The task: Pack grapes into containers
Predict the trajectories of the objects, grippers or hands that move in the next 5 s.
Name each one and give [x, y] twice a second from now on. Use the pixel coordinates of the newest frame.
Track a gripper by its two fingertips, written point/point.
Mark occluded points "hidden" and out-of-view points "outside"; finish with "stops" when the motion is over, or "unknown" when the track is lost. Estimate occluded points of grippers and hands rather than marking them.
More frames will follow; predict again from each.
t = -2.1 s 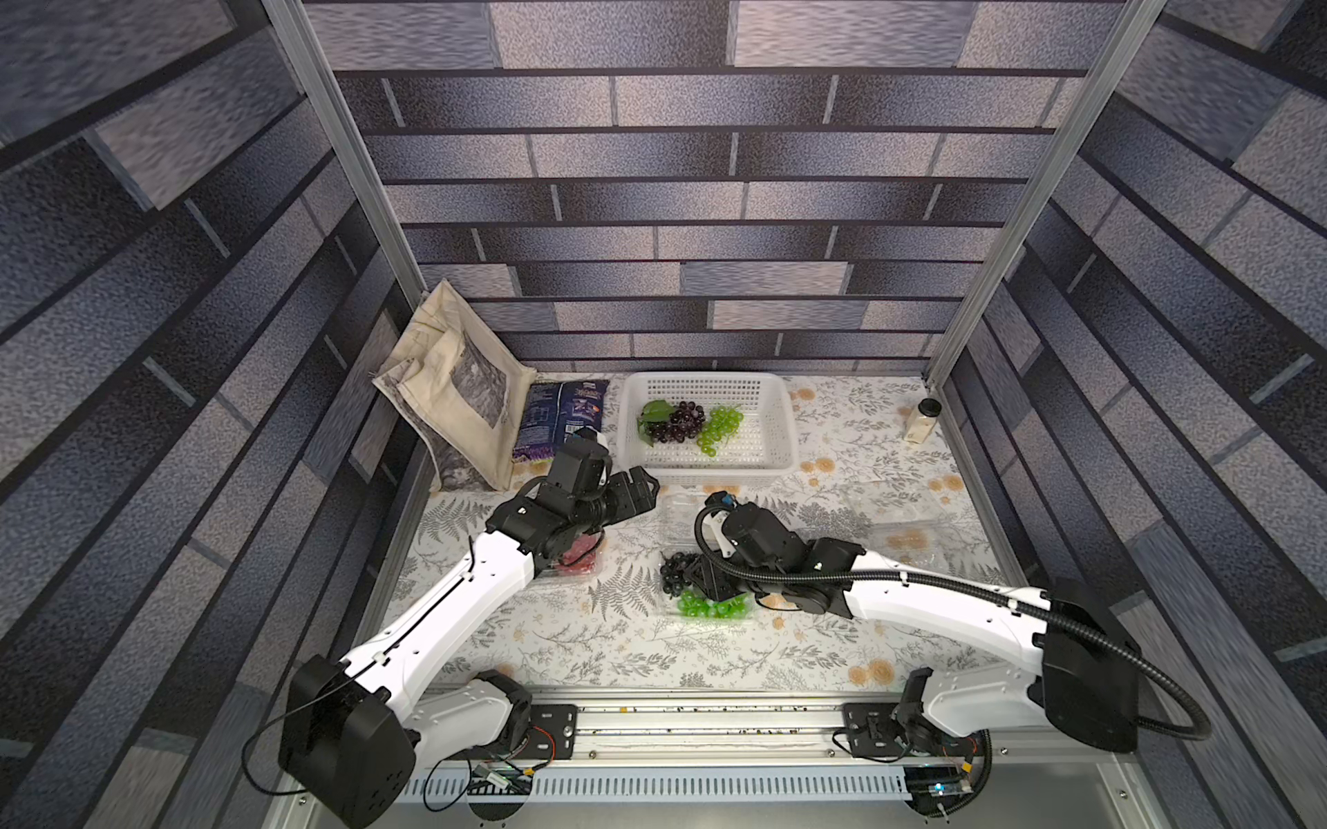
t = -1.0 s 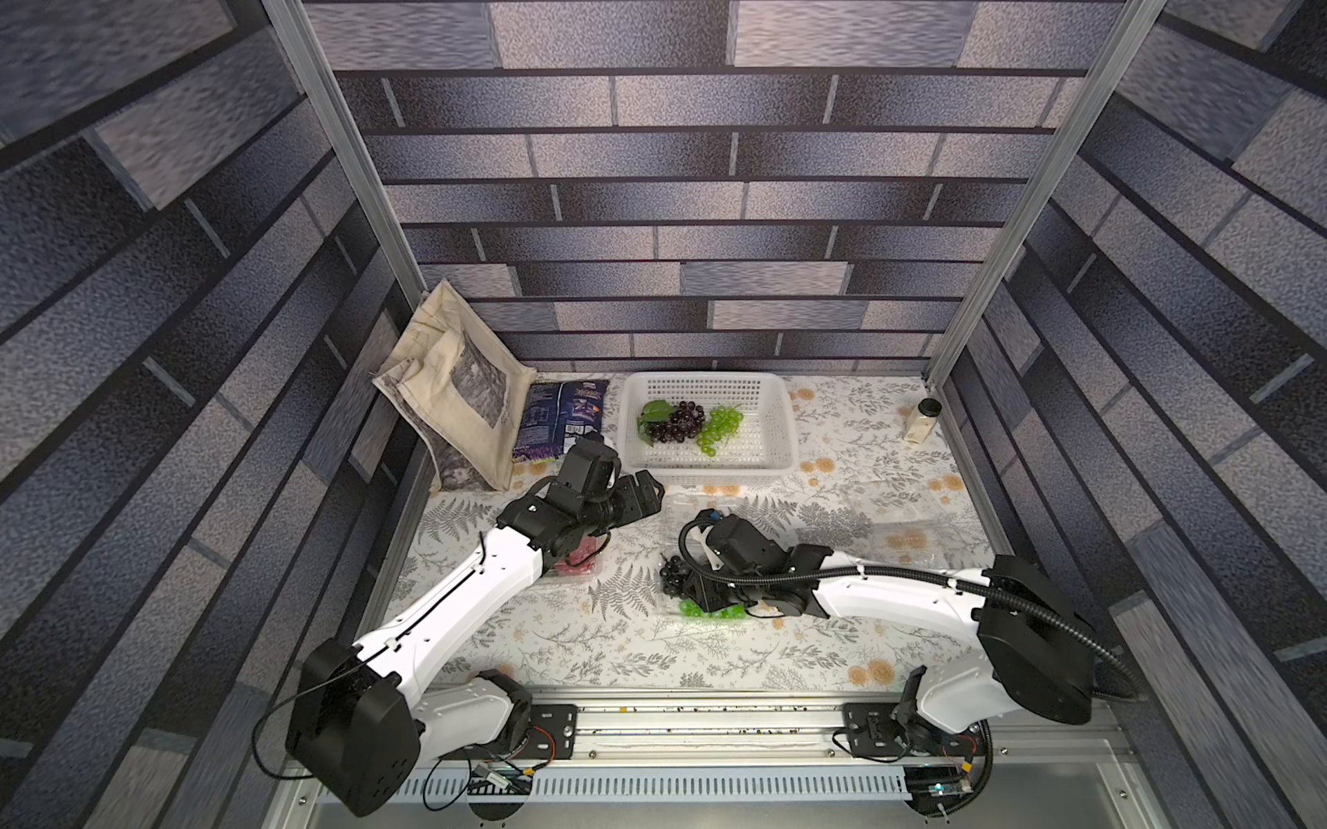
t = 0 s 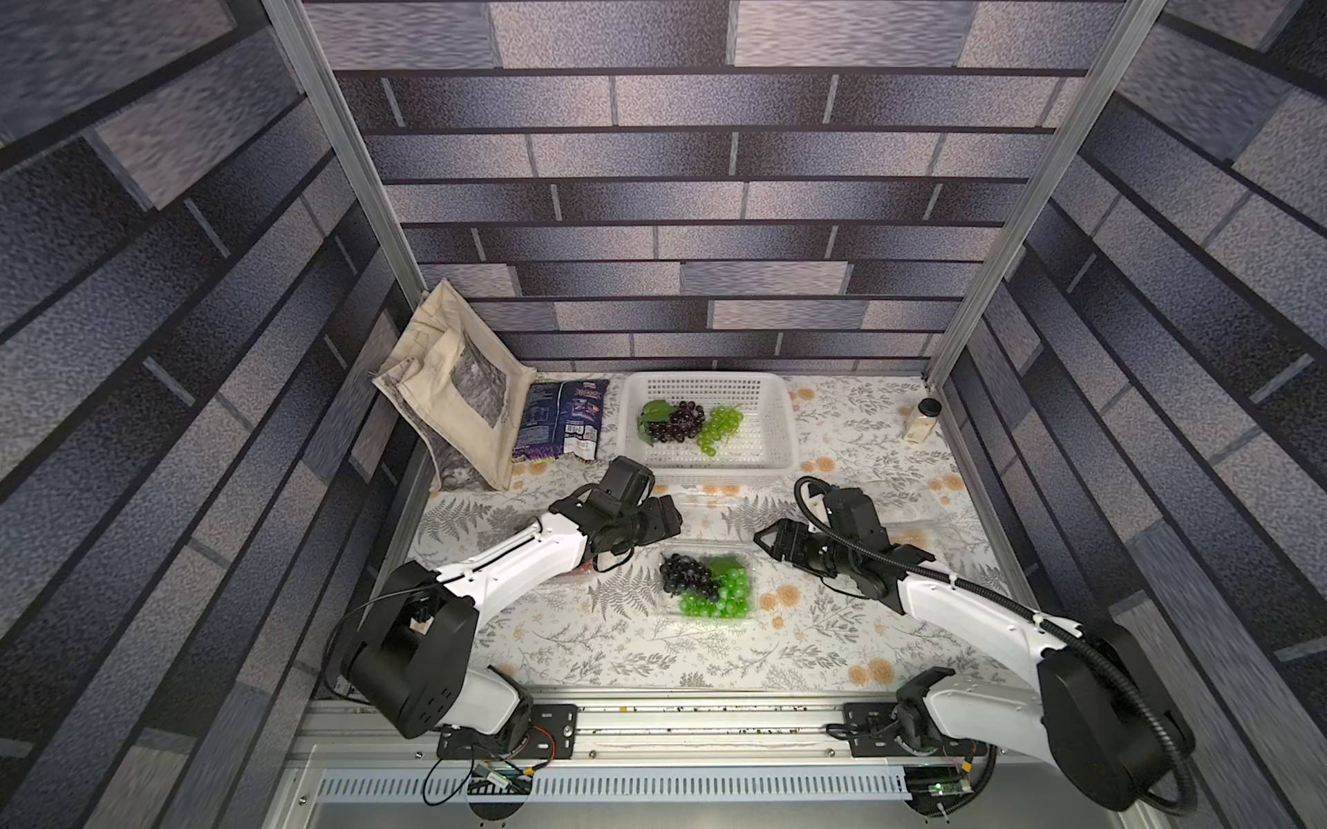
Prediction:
black grape bunch: [688, 576] [688, 576] [688, 576] [688, 576] [690, 587] [690, 593] [688, 582] [685, 564] [682, 549] stops
robot's left gripper: [642, 534]/[681, 520] [651, 536]/[688, 522] [660, 533]/[695, 519] [670, 530]/[706, 517] [670, 535]/[707, 523] [664, 537]/[702, 525] [664, 508]/[701, 495] [671, 487]/[708, 474] [665, 477]/[703, 463] [640, 478]/[680, 465] [627, 516]/[668, 503]
robot's right gripper: [754, 538]/[779, 549] [742, 528]/[762, 539] [733, 522]/[749, 532] [731, 512]/[745, 520] [726, 522]/[741, 529] [727, 523]/[743, 530] [722, 501]/[738, 505] [728, 492]/[743, 497] [724, 485]/[743, 489] [723, 485]/[740, 488] [698, 530]/[714, 529]

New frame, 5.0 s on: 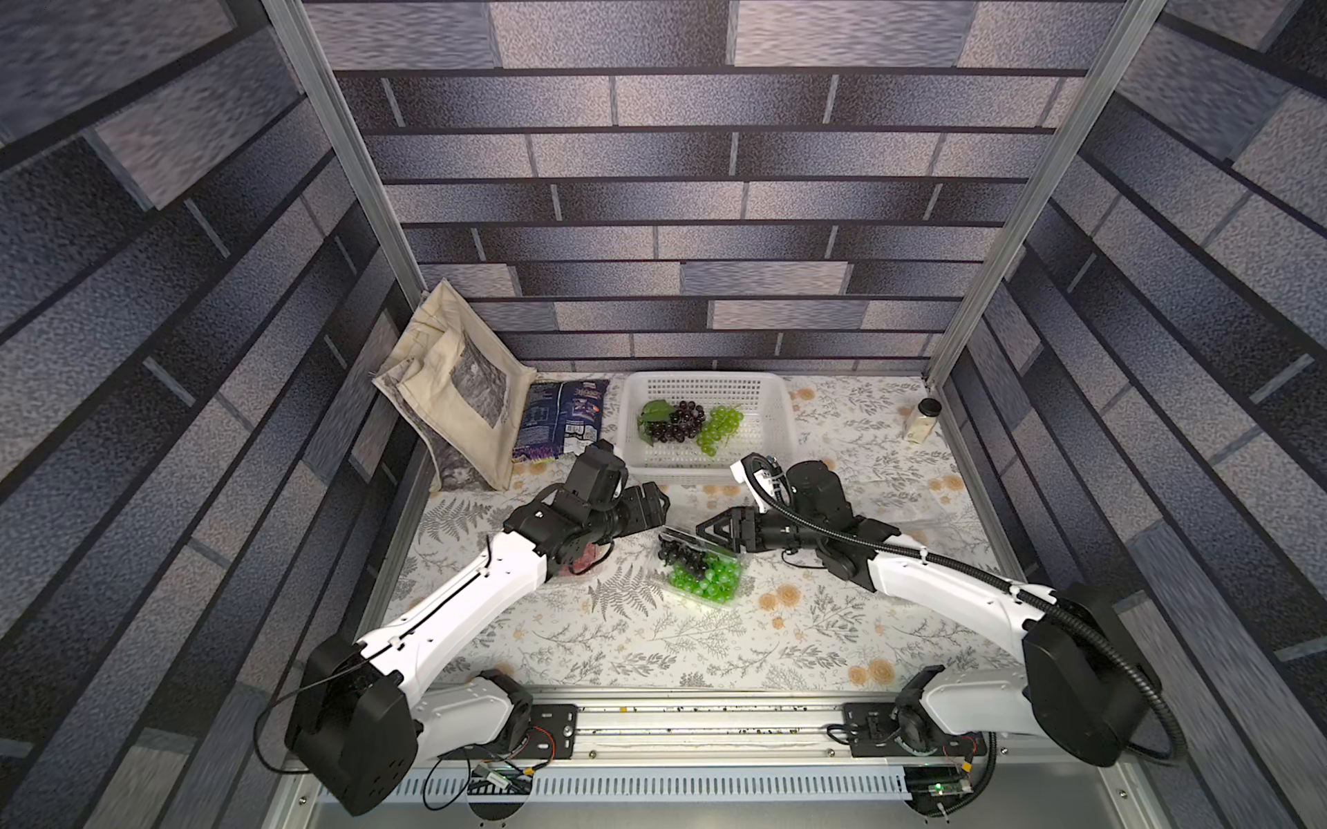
robot's left gripper: [627, 516]/[668, 503] [613, 560]/[650, 546] [619, 576]/[648, 564] [626, 581]/[648, 569] [629, 579]/[648, 566] [635, 574]/[649, 563] [630, 580]/[644, 568] [634, 578]/[647, 567] [640, 571]/[649, 563] stops
robot's right gripper: [698, 530]/[714, 529] [688, 549]/[701, 548] [680, 556]/[687, 556] [676, 557]/[681, 557] stops

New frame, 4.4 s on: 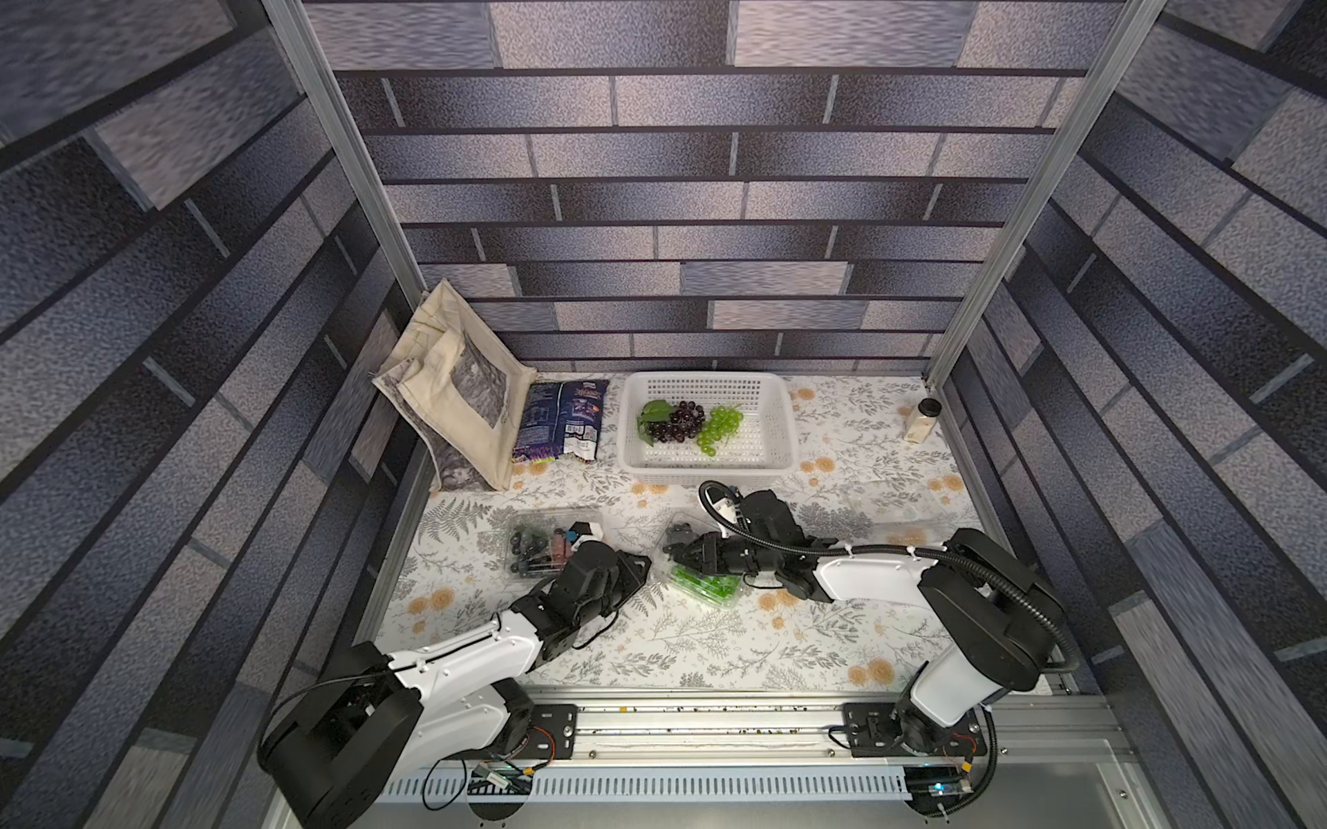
bright green grape bunch: [709, 576] [710, 576] [711, 576] [711, 576] [711, 576] [715, 576] [719, 568] [722, 555] hidden hidden [724, 543]
robot's left gripper: [642, 569]/[650, 562] [645, 566]/[650, 561] [647, 563]/[651, 559] [648, 562]/[651, 559] [624, 578]/[646, 559] [656, 580]/[680, 575] [702, 620]/[727, 623] [731, 598]/[756, 600] [746, 571]/[770, 573] [728, 537]/[757, 537] [693, 527]/[722, 523]
robot's right gripper: [674, 558]/[676, 558] [674, 558]/[676, 559] [674, 559]/[675, 559] [673, 560]/[675, 560] [672, 557]/[682, 558] [723, 549]/[741, 547] [741, 558]/[760, 557] [752, 566]/[770, 564] [781, 563]/[800, 565] [773, 573]/[786, 582] [764, 558]/[771, 566]

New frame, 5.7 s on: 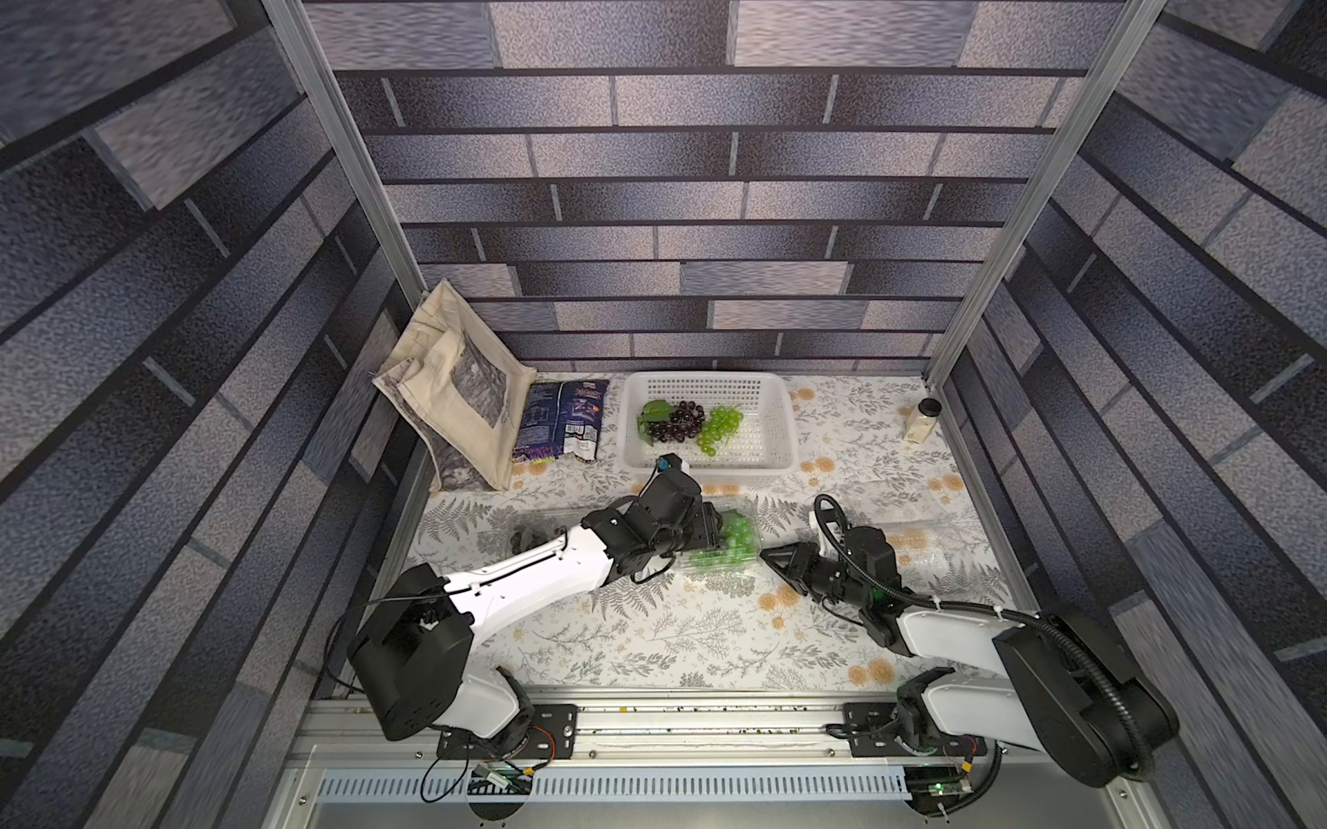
clear plastic clamshell container: [711, 541] [709, 539] [706, 538] [704, 537] [703, 537] [698, 540] [679, 554] [666, 562] [655, 568] stops
black grape bunch: hidden hidden [686, 533] [685, 531] [684, 531] [679, 535] [660, 549] [647, 559] [637, 566] stops
bright green grape bunch: [724, 543] [721, 539] [718, 538] [716, 537] [715, 537] [710, 541] [690, 557] [677, 567] [668, 574] stops
robot's left gripper: [691, 525]/[720, 520] [690, 526]/[719, 522] [688, 528]/[717, 523] [675, 521]/[706, 516] [635, 532]/[671, 524] [613, 536]/[648, 524] [612, 544]/[646, 531] [609, 544]/[643, 531] [611, 543]/[644, 530] [633, 540]/[666, 529] [643, 530]/[676, 520]
robot's right gripper: [763, 552]/[767, 559] [758, 549]/[760, 552] [755, 545]/[757, 548] [764, 504]/[779, 513] [748, 517]/[773, 525] [723, 504]/[746, 507] [689, 534]/[713, 531] [671, 563]/[696, 559] [682, 570]/[708, 566] [802, 526]/[843, 534] [852, 556]/[890, 572]

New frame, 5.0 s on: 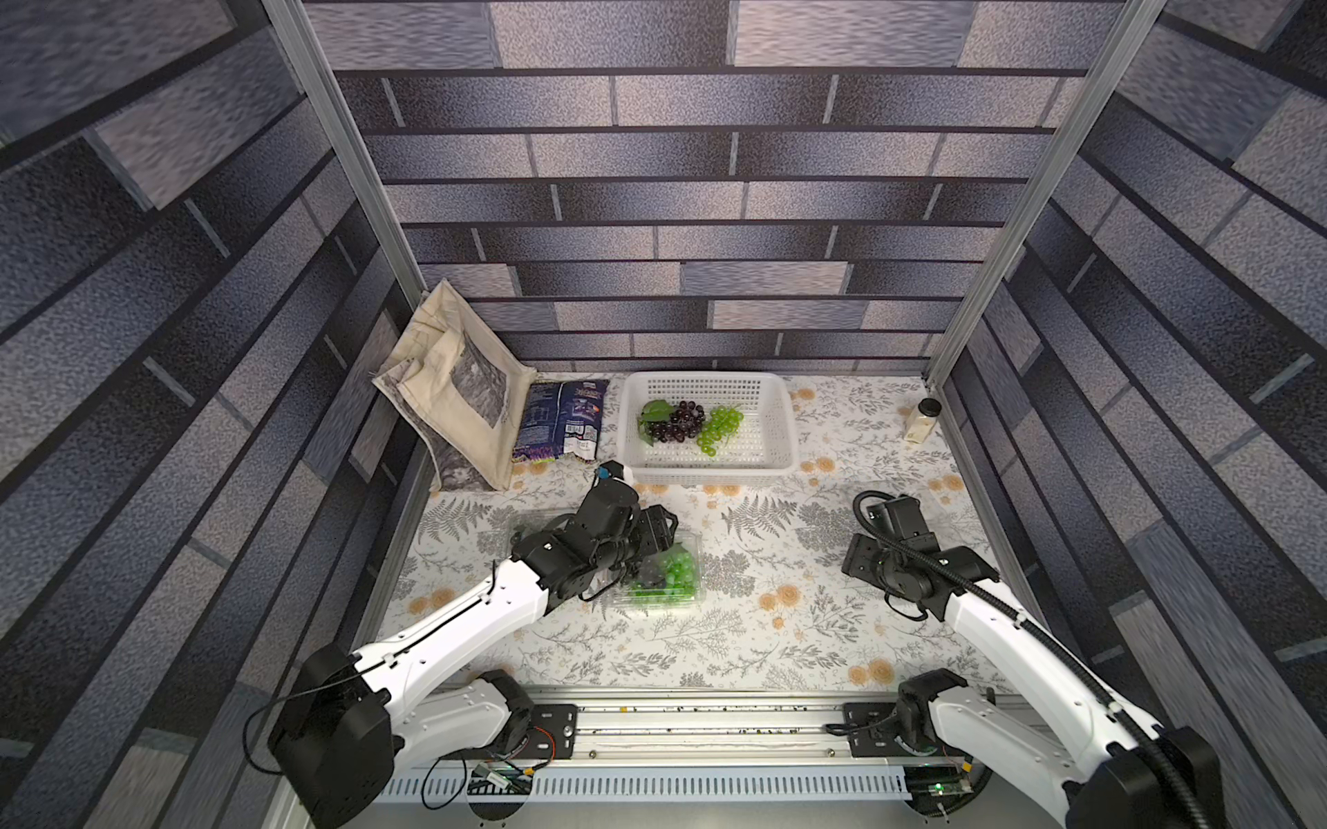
clear plastic clamshell container: [906, 547] [906, 547] [899, 547] [870, 542] [822, 537] [779, 536] [759, 539] stops
robot's left gripper: [642, 530]/[676, 521] [645, 528]/[678, 518] [644, 531]/[676, 520] [644, 528]/[676, 517] [642, 526]/[673, 515] [636, 528]/[668, 517] [635, 531]/[666, 519] [635, 533]/[666, 521] [640, 505]/[675, 494] [628, 465]/[663, 449] [625, 454]/[660, 436]
robot's right gripper: [851, 555]/[889, 571] [853, 551]/[886, 565] [851, 555]/[862, 559] [823, 545]/[828, 546] [778, 544]/[782, 544] [744, 553]/[748, 552] [723, 564]/[728, 564] [705, 552]/[729, 550] [760, 450]/[788, 452] [717, 412]/[741, 410] [688, 411]/[708, 410]

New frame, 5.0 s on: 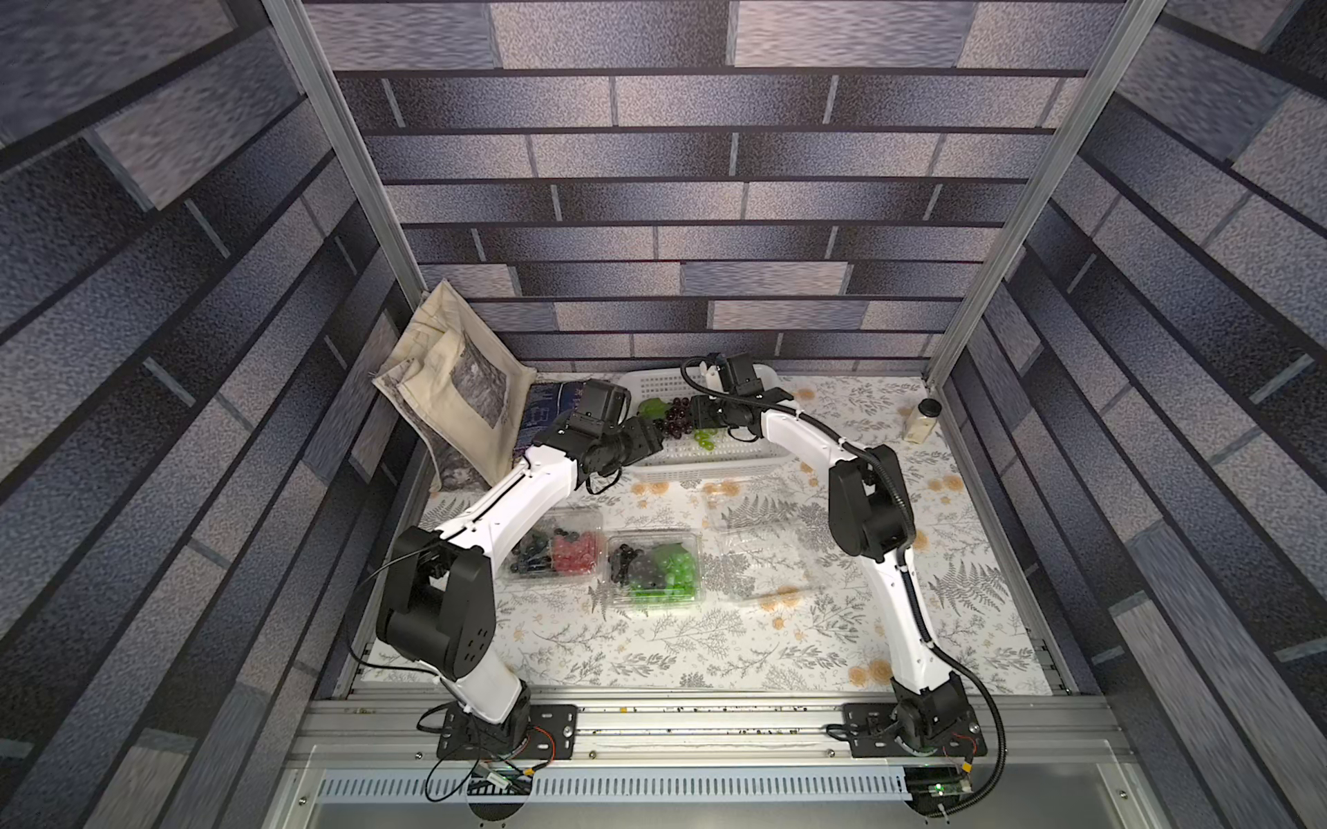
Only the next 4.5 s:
purple grape bunch with leaf: [668, 419] [668, 419] [668, 419] [668, 419] [676, 415] [698, 402] [721, 421] [738, 497] [758, 539] [759, 549]
robot's left gripper: [625, 454]/[660, 436] [625, 457]/[659, 439] [625, 455]/[658, 437] [623, 455]/[656, 437] [623, 457]/[655, 439] [628, 459]/[661, 442] [631, 467]/[666, 452] [648, 488]/[686, 477] [660, 496]/[700, 488] [666, 501]/[706, 494]
robot's right gripper: [688, 411]/[708, 410] [683, 405]/[700, 404] [684, 407]/[697, 406] [689, 406]/[689, 406] [697, 398]/[697, 398] [709, 378]/[709, 378] [729, 388]/[729, 388] [751, 472]/[751, 472] [768, 520]/[768, 520] [773, 539]/[773, 539]

